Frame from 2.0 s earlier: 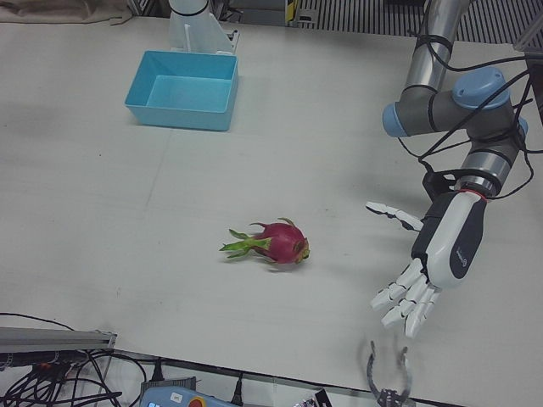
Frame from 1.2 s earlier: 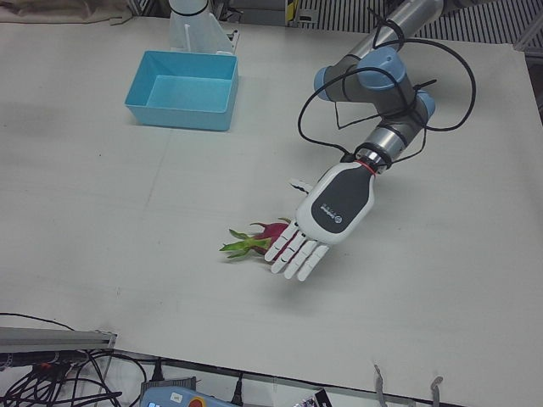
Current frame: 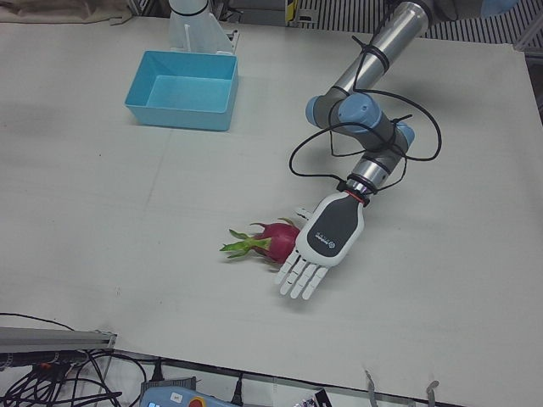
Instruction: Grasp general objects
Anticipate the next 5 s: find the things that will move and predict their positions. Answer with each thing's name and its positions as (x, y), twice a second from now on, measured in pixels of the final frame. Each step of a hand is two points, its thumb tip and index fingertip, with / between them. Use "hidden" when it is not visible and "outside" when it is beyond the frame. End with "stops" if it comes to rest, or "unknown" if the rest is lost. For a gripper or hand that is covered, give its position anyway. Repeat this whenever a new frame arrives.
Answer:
pink dragon fruit: (276, 243) (275, 238) (275, 233) (267, 238) (264, 232) (262, 228) (258, 230) (257, 229) (256, 228) (259, 223) (269, 216)
white five-fingered robot hand: (296, 210)/(277, 282) (297, 209)/(283, 270) (298, 208)/(288, 259) (284, 211)/(283, 254) (282, 210)/(279, 247) (279, 201)/(265, 251) (270, 189)/(245, 262) (264, 189)/(236, 264) (259, 192)/(230, 264) (262, 193)/(242, 253) (260, 195)/(250, 244)

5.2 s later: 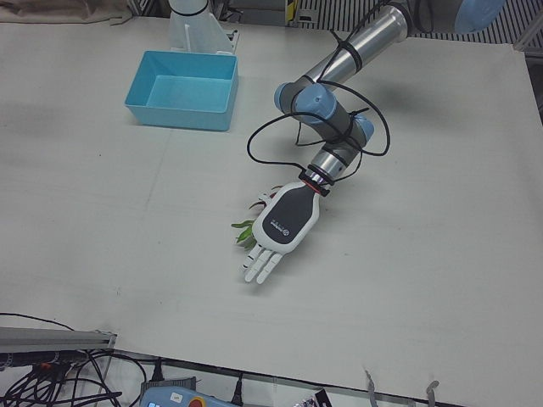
pink dragon fruit: (272, 214) (276, 216) (279, 218) (281, 219) (280, 219) (280, 219) (282, 218) (283, 218) (285, 218) (291, 215) (296, 213)
white five-fingered robot hand: (260, 196)/(253, 241) (255, 190)/(249, 235) (250, 183)/(245, 230) (250, 178)/(242, 228) (257, 172)/(240, 232) (264, 167)/(239, 236) (271, 173)/(245, 235) (279, 179)/(252, 234) (286, 185)/(258, 233) (288, 185)/(265, 230) (290, 185)/(272, 227)

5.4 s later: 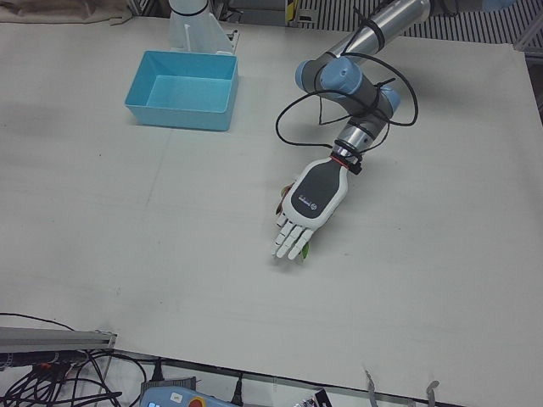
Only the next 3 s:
pink dragon fruit: (300, 211) (280, 198) (261, 186) (219, 149) (175, 105) (175, 84) (175, 63)
white five-fingered robot hand: (291, 186)/(277, 225) (272, 173)/(256, 211) (253, 161)/(234, 197) (209, 126)/(186, 164) (163, 84)/(136, 125) (163, 64)/(136, 102) (164, 44)/(136, 80)

